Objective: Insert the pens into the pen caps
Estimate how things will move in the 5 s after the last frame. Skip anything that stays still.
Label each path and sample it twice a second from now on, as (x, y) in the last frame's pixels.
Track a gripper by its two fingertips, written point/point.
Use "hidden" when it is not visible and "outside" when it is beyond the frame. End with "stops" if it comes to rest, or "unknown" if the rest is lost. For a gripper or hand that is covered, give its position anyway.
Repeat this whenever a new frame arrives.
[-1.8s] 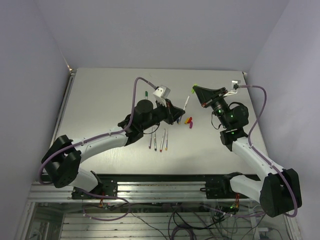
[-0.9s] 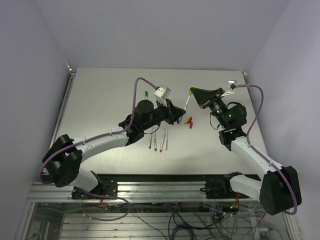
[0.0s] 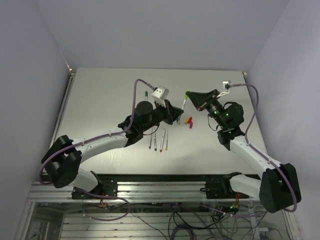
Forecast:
white pen with lime tip: (182, 110) (179, 109) (176, 109) (175, 107) (173, 108) (166, 104) (156, 97) (153, 99) (150, 99) stops
lime green pen cap: (186, 94) (182, 95) (177, 95) (176, 94) (176, 95) hidden hidden hidden hidden hidden hidden
robot's left gripper: (183, 111)/(183, 111) (179, 109)/(179, 109) (176, 107)/(176, 107) (174, 108)/(174, 108) (175, 107)/(175, 107) (170, 107)/(170, 107) (158, 97)/(158, 97) (154, 101)/(154, 101) (152, 99)/(152, 99) (150, 99)/(154, 99) (149, 94)/(153, 94)
robot's right gripper: (187, 92)/(188, 92) (181, 94)/(181, 94) (176, 94)/(177, 94) (175, 94)/(175, 94) (177, 89)/(182, 88) (188, 92)/(194, 92) (189, 101)/(195, 102) (188, 104)/(194, 104) (187, 104)/(193, 105) (186, 105)/(192, 106) (189, 103)/(197, 105)

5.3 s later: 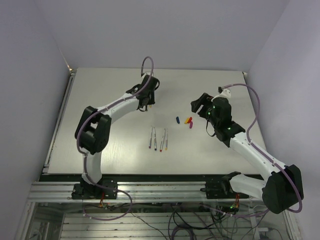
white pen with magenta tip: (151, 137) (151, 137) (151, 137) (151, 137) (151, 137) (150, 137) (148, 136) (142, 133) (143, 127) (144, 127) (145, 126)
robot's left gripper: (147, 100)/(151, 101) (149, 130)/(154, 131) (148, 134)/(153, 135) (147, 138)/(152, 139) (148, 139)/(153, 140) (147, 139)/(150, 140) (148, 140)/(148, 140) (142, 137)/(142, 137) (142, 131)/(142, 131) stops
robot's right gripper: (193, 102)/(203, 106) (197, 108)/(206, 112) (197, 110)/(205, 113) (197, 110)/(205, 114) (197, 111)/(205, 114) (197, 111)/(205, 115) (197, 115)/(205, 118) (194, 126)/(200, 127) (191, 125)/(197, 126) (189, 124)/(196, 125) (193, 124)/(194, 124)

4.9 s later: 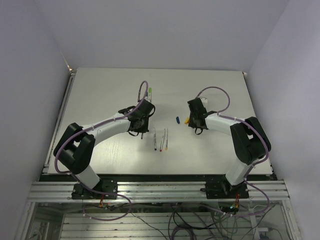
white pen with magenta tip: (145, 127) (148, 125) (164, 116) (180, 115) (183, 113) (184, 113) (184, 113) (185, 113) (184, 113) (183, 113) (179, 112)
magenta pen cap: hidden hidden (193, 100) (192, 94) (189, 94) (189, 95) (189, 95) (189, 95) (188, 96) (186, 100) (182, 100)
robot's left gripper: (144, 130)/(144, 130) (146, 130)/(146, 130) (163, 120)/(163, 120) (181, 121)/(181, 121) (183, 119)/(183, 119) (183, 119)/(183, 119) (183, 119)/(183, 119) (184, 119)/(184, 119) (183, 118)/(183, 118) (183, 117)/(183, 117) (178, 114)/(178, 114)
robot's right gripper: (192, 124)/(195, 125) (194, 125)/(195, 125) (194, 100)/(195, 100) (192, 92)/(193, 92) (190, 93)/(191, 93) (189, 94)/(190, 94) (190, 92)/(191, 93) (190, 94)/(191, 94) (189, 95)/(189, 95) (186, 100)/(186, 100) (181, 100)/(182, 100)

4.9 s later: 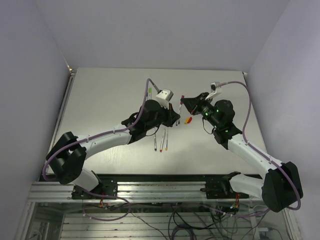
white pen with magenta tip: (179, 113) (177, 112) (177, 125) (166, 158) (162, 169) (162, 169) (162, 168) (161, 168) (159, 161) (160, 116) (157, 100)
magenta pen cap: (182, 100) (180, 100) (173, 128) (158, 153) (153, 160) (153, 160) (152, 161) (150, 162) (149, 155) (154, 104) (154, 89)
robot's left gripper: (179, 115)/(179, 115) (175, 113)/(175, 113) (176, 98)/(176, 98) (176, 103)/(176, 103) (163, 107)/(164, 108) (142, 108)/(148, 107) (120, 122)/(129, 118) (116, 125)/(125, 120) (114, 125)/(124, 119) (113, 120)/(124, 116) (121, 114)/(132, 111)
robot's right gripper: (182, 100)/(183, 100) (179, 100)/(180, 100) (177, 110)/(178, 110) (188, 93)/(193, 93) (181, 119)/(191, 116) (164, 150)/(171, 141) (160, 164)/(165, 157) (156, 167)/(158, 163) (152, 163)/(153, 162) (156, 107)/(157, 106) (156, 94)/(157, 94)

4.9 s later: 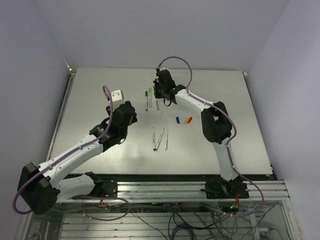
robot's left gripper: (121, 114)/(131, 111) (124, 115)/(135, 113) (128, 116)/(137, 114) (128, 116)/(137, 114) (128, 116)/(138, 115) (136, 120)/(144, 119) (146, 133)/(157, 135) (149, 134)/(159, 136) (144, 142)/(153, 144) (144, 141)/(153, 143) (144, 140)/(151, 141)
robot's right gripper: (156, 94)/(157, 94) (161, 90)/(162, 90) (160, 92)/(160, 93) (156, 95)/(158, 95) (155, 95)/(160, 96) (168, 85)/(174, 86) (185, 103)/(190, 104) (187, 110)/(192, 110) stops

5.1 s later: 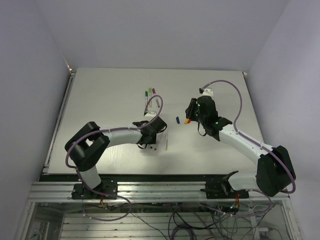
white pen with blue tip: (152, 137) (148, 137) (147, 137) (151, 128) (154, 126) (155, 126) (158, 124) (174, 120) (179, 115) (179, 113) (179, 111)
blue pen cap: (178, 120) (178, 120) (178, 120) (178, 120) (178, 120) hidden hidden hidden (186, 92) stops
robot's left gripper: (143, 139)/(150, 140) (146, 139)/(146, 139) (146, 138)/(146, 138) (151, 127)/(151, 127) (154, 127)/(154, 127) (155, 126)/(155, 126) (157, 126)/(157, 126) (174, 122)/(174, 122) (179, 117)/(179, 117) (180, 115)/(180, 115) (180, 114)/(180, 114)
robot's right gripper: (187, 110)/(191, 111) (187, 110)/(191, 111) (180, 116)/(185, 116) (175, 117)/(180, 116) (175, 119)/(180, 119) (177, 119)/(180, 119) (180, 118)/(180, 118) (184, 89)/(185, 89) (188, 90)/(188, 90) stops

